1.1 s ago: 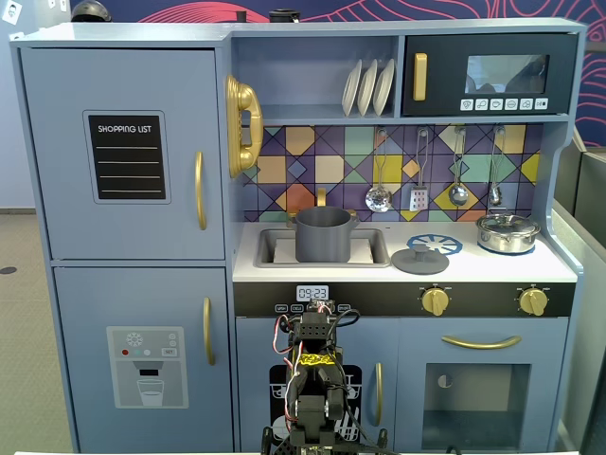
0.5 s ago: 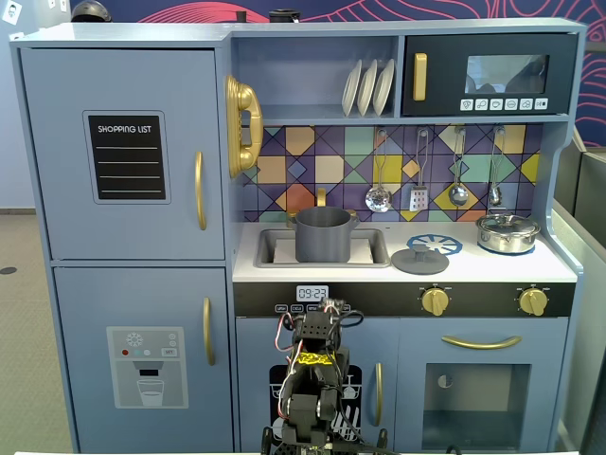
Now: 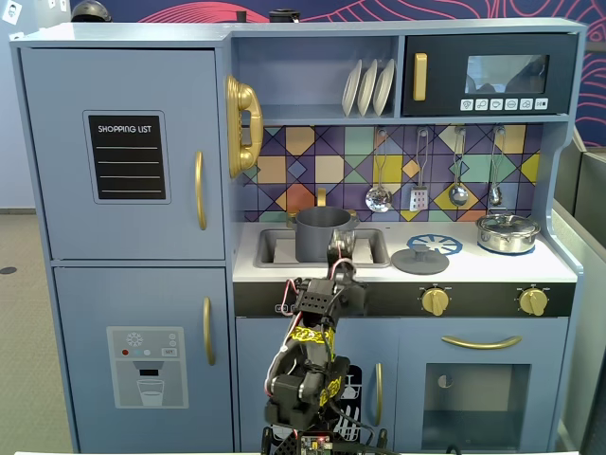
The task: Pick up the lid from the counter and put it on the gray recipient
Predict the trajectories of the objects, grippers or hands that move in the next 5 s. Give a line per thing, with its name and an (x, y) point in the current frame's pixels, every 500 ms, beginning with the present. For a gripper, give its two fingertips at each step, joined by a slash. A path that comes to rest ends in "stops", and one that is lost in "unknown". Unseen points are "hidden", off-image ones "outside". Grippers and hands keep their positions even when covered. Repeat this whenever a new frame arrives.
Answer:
gray pot lid: (419, 260) (419, 260) (419, 260) (419, 260) (423, 260) (404, 248) (369, 229) (335, 210) (323, 210) stops
black robot gripper: (341, 282)/(348, 283) (372, 258)/(391, 253) (392, 259)/(418, 255) (408, 254)/(429, 252) (417, 252)/(430, 251) (399, 239)/(408, 239) (364, 220)/(374, 219) (329, 200)/(339, 200) (317, 201)/(327, 201) stops

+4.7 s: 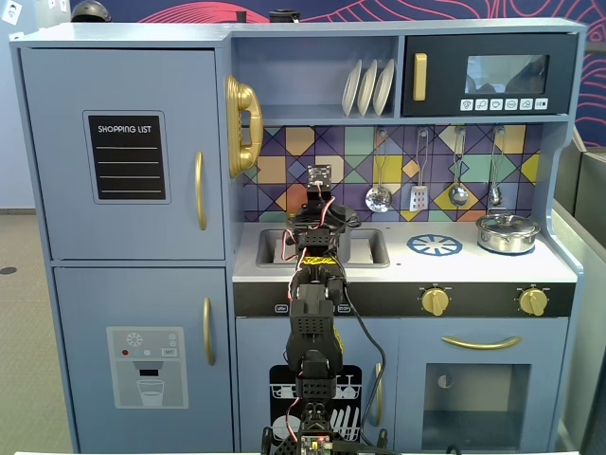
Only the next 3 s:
black robot gripper: (319, 204)/(329, 204) (318, 205)/(331, 204) (314, 206)/(331, 204) (312, 243)/(329, 242) (315, 312)/(325, 312) (318, 335)/(324, 335) (318, 335)/(324, 335)

